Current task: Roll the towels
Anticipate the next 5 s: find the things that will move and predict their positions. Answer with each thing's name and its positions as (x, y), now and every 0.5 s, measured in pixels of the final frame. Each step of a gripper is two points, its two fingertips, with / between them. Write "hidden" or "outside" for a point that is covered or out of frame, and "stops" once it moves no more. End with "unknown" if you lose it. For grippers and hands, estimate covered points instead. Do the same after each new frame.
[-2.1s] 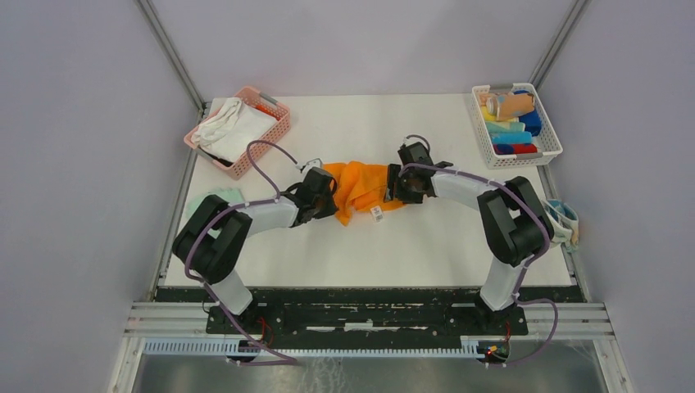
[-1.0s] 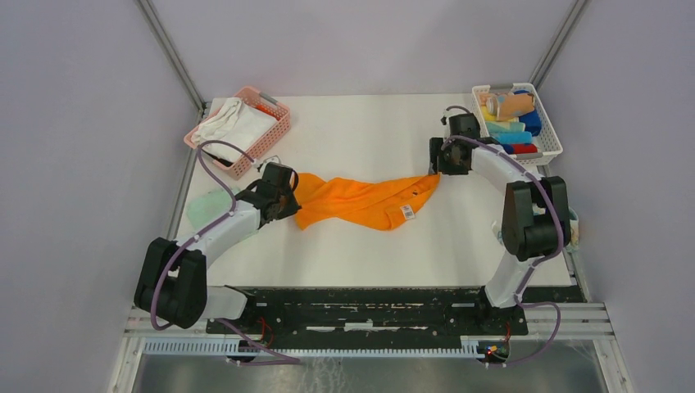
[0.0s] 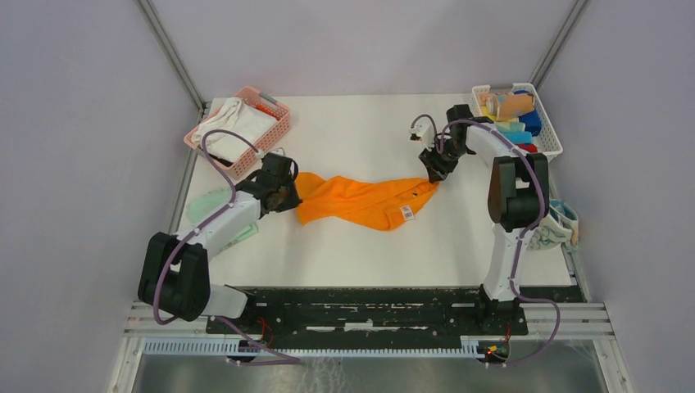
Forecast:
orange towel: (364, 200) (361, 198) (358, 197) (356, 199) (355, 205) (354, 211) (354, 213) (357, 211) (366, 207) stops
robot's left gripper: (296, 203)/(296, 203) (294, 153)/(294, 153) (289, 148)/(289, 148) (282, 219)/(283, 219) (266, 207)/(283, 201) (277, 185)/(292, 181) (269, 183)/(286, 180) (268, 186)/(286, 183) (275, 175)/(292, 174) (284, 175)/(297, 175) (292, 175)/(297, 175)
robot's right gripper: (431, 181)/(436, 173) (444, 146)/(444, 146) (457, 127)/(457, 127) (418, 218)/(420, 208) (406, 198)/(415, 187) (417, 170)/(426, 165) (419, 177)/(426, 170) (419, 174)/(424, 168) (434, 170)/(434, 170) stops

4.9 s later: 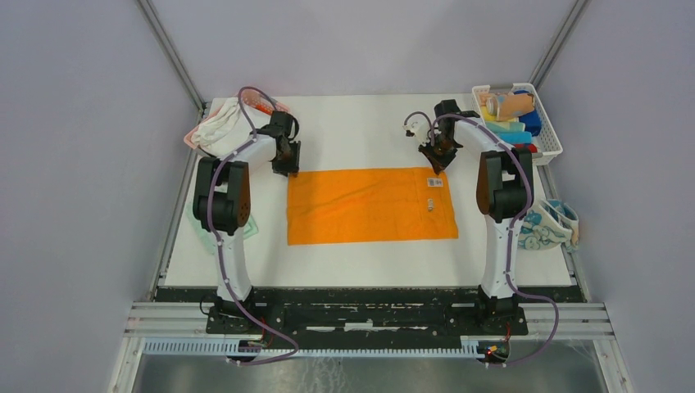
orange towel: (370, 205) (371, 197) (372, 189) (373, 193) (373, 207) (373, 213) stops
robot's left gripper: (290, 175)/(297, 176) (294, 173)/(294, 173) (291, 152)/(291, 152) (287, 167)/(287, 167) (287, 201)/(287, 201) (284, 220)/(294, 216) (280, 222)/(295, 215) (284, 221)/(298, 214) (284, 231)/(297, 223) (289, 232)/(293, 230) (289, 224)/(289, 224)
robot's right gripper: (438, 172)/(438, 172) (440, 172)/(440, 172) (446, 147)/(446, 147) (451, 162)/(451, 162) (449, 188)/(449, 188) (446, 208)/(453, 206) (442, 204)/(457, 204) (442, 206)/(453, 207) (450, 213)/(457, 215) (451, 216)/(451, 216) (453, 209)/(453, 209)

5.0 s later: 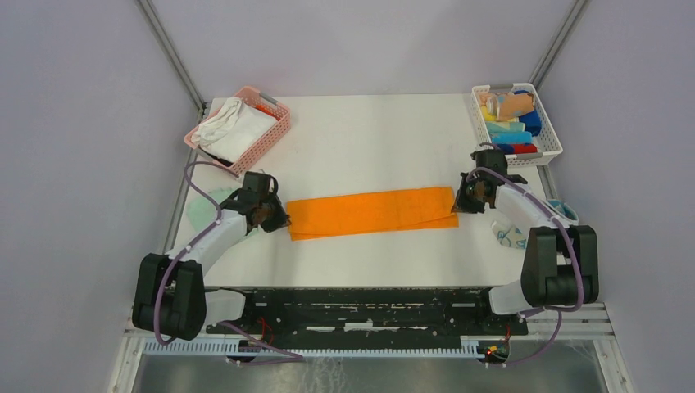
orange towel: (372, 213) (376, 217) (374, 222) (376, 224) (377, 225) (377, 225) (377, 225) (386, 224) (396, 224) (404, 222) (395, 220)
robot's left gripper: (289, 222)/(289, 222) (288, 222)/(288, 222) (291, 239)/(291, 239) (280, 234)/(289, 229) (307, 208)/(318, 206) (303, 224)/(310, 222) (299, 224)/(309, 220) (292, 213)/(308, 208) (286, 213)/(304, 208) (301, 214)/(318, 209) (327, 226)/(337, 222)
robot's right gripper: (454, 209)/(454, 209) (463, 214)/(463, 214) (457, 235)/(457, 235) (461, 220)/(468, 223) (452, 196)/(459, 199) (453, 211)/(457, 213) (455, 207)/(467, 212) (453, 219)/(466, 223) (458, 227)/(458, 227) (489, 197)/(489, 197) (414, 195)/(414, 195)

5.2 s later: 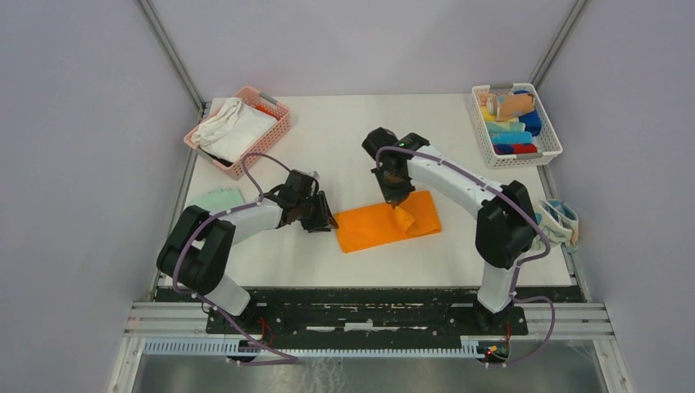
orange towel: (389, 220) (382, 224) (381, 226) (380, 226) (380, 227) (380, 226) (374, 224) (363, 220) (355, 216) (349, 212) (343, 208)
robot's left gripper: (331, 228)/(337, 226) (337, 230)/(338, 230) (338, 230)/(338, 230) (338, 231)/(339, 230) (327, 228)/(332, 226) (357, 213)/(365, 212) (340, 229)/(342, 228) (329, 225)/(331, 224) (318, 186)/(325, 184) (339, 194)/(349, 195) (342, 236)/(347, 237)
robot's right gripper: (395, 204)/(395, 204) (367, 213)/(367, 213) (359, 221)/(359, 221) (353, 225)/(353, 224) (354, 221)/(366, 218) (393, 210)/(403, 212) (399, 218)/(408, 220) (388, 199)/(396, 202) (372, 222)/(379, 224) (368, 206)/(373, 208) (372, 215)/(375, 217)

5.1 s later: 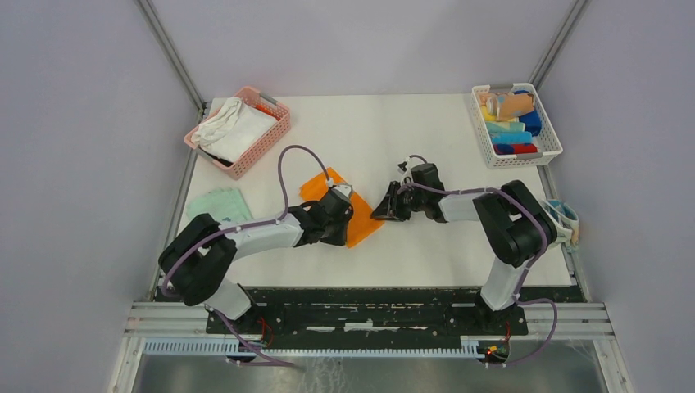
robot's left gripper: (339, 237)/(346, 238) (353, 230)/(368, 240) (351, 235)/(360, 246) (357, 238)/(357, 238) (361, 233)/(361, 233) (365, 235)/(365, 235) (364, 237)/(366, 238) (366, 232)/(378, 241) (376, 234)/(386, 244) (371, 233)/(375, 237) (372, 238)/(372, 238)
robot's right gripper: (372, 215)/(376, 217) (383, 205)/(397, 207) (396, 209)/(413, 212) (396, 210)/(413, 213) (394, 206)/(410, 211) (376, 211)/(390, 219) (386, 218)/(386, 218) (388, 215)/(388, 215) (391, 215)/(391, 215) (393, 213)/(393, 213) (389, 204)/(393, 207)

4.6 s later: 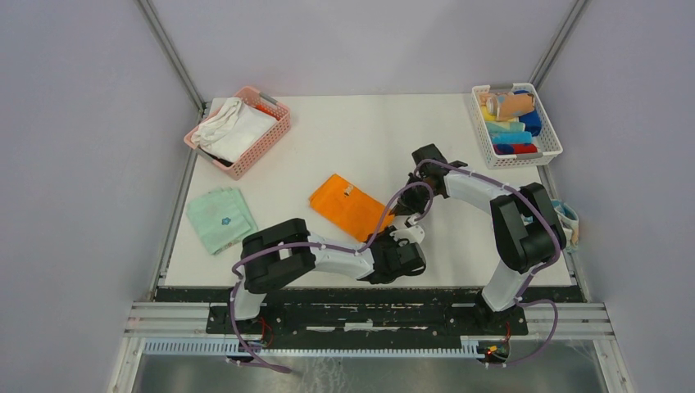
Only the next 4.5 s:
orange towel: (352, 207) (348, 205) (348, 207) (350, 209) (350, 210) (349, 210) (349, 211) (348, 213) (337, 209) (334, 209)
robot's left gripper: (372, 236)/(373, 236) (369, 232)/(369, 232) (367, 227)/(367, 227) (369, 228)/(369, 228) (369, 229)/(369, 229) (369, 229)/(369, 229) (369, 229)/(369, 229) (368, 229)/(368, 229) (348, 237)/(361, 237) (364, 226)/(374, 231)
robot's right gripper: (393, 213)/(393, 213) (387, 193)/(396, 200) (384, 201)/(393, 208) (378, 205)/(384, 211) (376, 200)/(382, 206) (379, 205)/(385, 210) (377, 206)/(381, 211) (372, 205)/(378, 209) stops

